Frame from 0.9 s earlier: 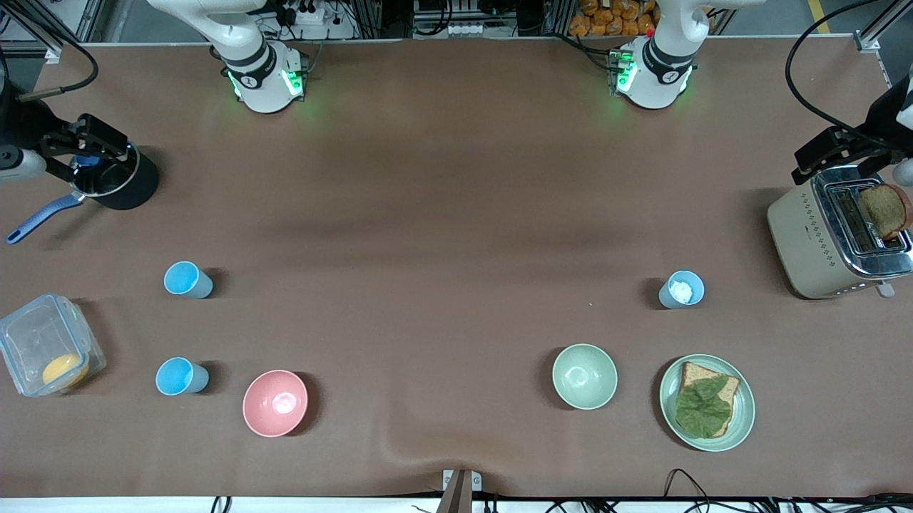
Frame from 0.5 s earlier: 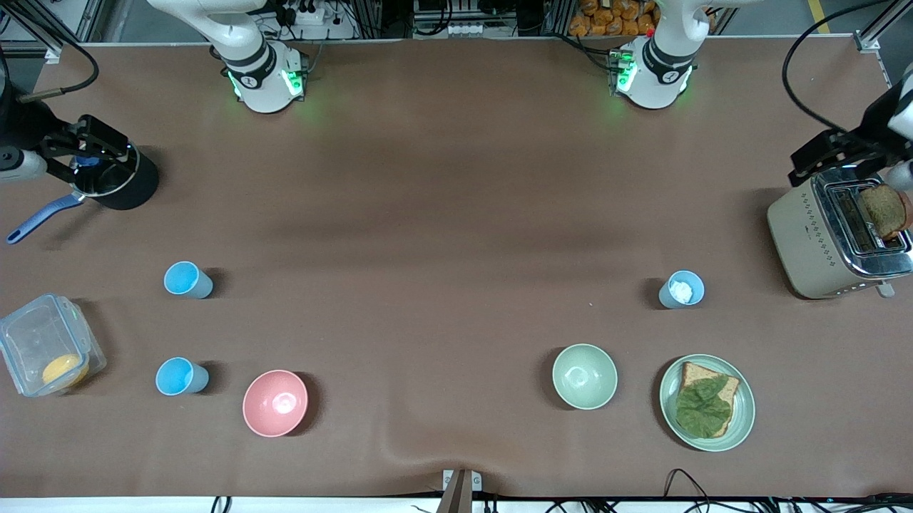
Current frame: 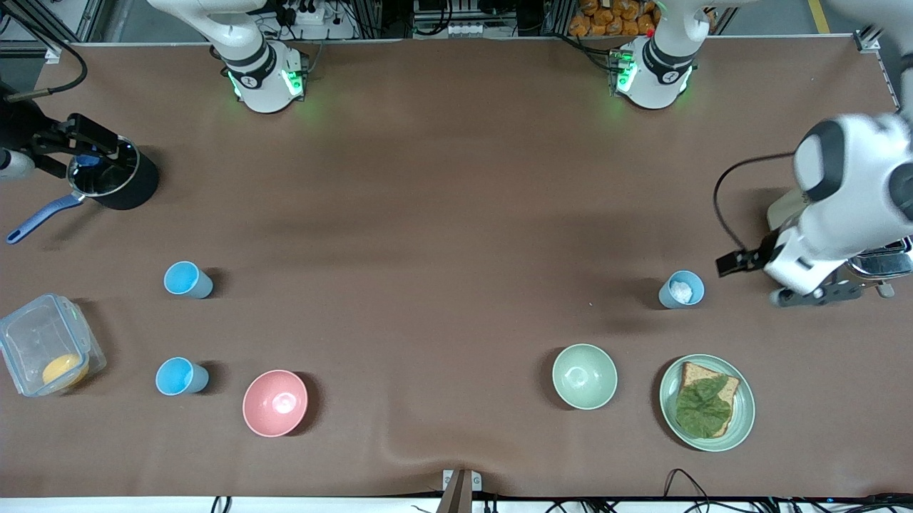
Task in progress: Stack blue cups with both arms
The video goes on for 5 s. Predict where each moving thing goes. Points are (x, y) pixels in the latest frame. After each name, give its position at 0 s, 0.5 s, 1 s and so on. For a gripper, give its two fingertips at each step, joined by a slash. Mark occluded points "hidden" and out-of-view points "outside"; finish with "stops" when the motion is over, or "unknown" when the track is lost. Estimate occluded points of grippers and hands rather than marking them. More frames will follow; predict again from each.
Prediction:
pale blue cup with white inside: (682, 289) (682, 289) (682, 289) (679, 290) (649, 291) (575, 278) (476, 237) (423, 219) stops
blue cup: (188, 279) (188, 279) (188, 279) (188, 279) (188, 279) (188, 279) (188, 279) (195, 273) (242, 251) (313, 234) (383, 217)
robot's left gripper: (721, 273)/(766, 268) (701, 290)/(737, 286) (699, 288)/(720, 285) (693, 287)/(705, 285) (669, 291)/(670, 291) (589, 274)/(590, 274) (485, 229)/(486, 228) (432, 209)/(434, 208) (420, 217)/(440, 209) (439, 214)/(479, 196) (560, 236)/(607, 218)
robot's right gripper: (69, 173)/(125, 164) (77, 181)/(132, 169) (94, 225)/(137, 215) (118, 276)/(157, 269) (122, 282)/(160, 278) (141, 285)/(177, 281) (159, 282)/(182, 280) (178, 276)/(179, 276) (226, 252)/(228, 252) (264, 224)/(265, 224) (368, 210)/(369, 211)

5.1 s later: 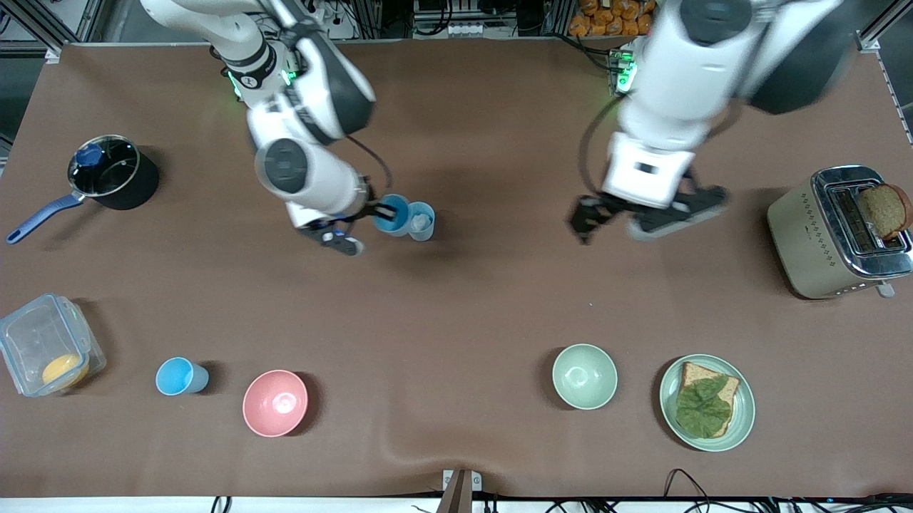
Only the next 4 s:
blue cup: (392, 215) (404, 211) (415, 208) stops
robot's left gripper: (582, 240)/(630, 222) (681, 246)/(734, 228) (703, 244)/(757, 228) (730, 238)/(787, 225) (750, 209)/(810, 198) (740, 194)/(800, 184) (723, 191)/(783, 184) (741, 193)/(802, 185) (761, 191)/(822, 187)
robot's right gripper: (379, 210)/(381, 210) (410, 199)/(411, 199) (408, 194)/(409, 195) (386, 191)/(407, 204) (290, 224)/(329, 241) (159, 225)/(204, 228) (88, 186)/(144, 180) (57, 186)/(115, 180) (55, 187)/(114, 181)

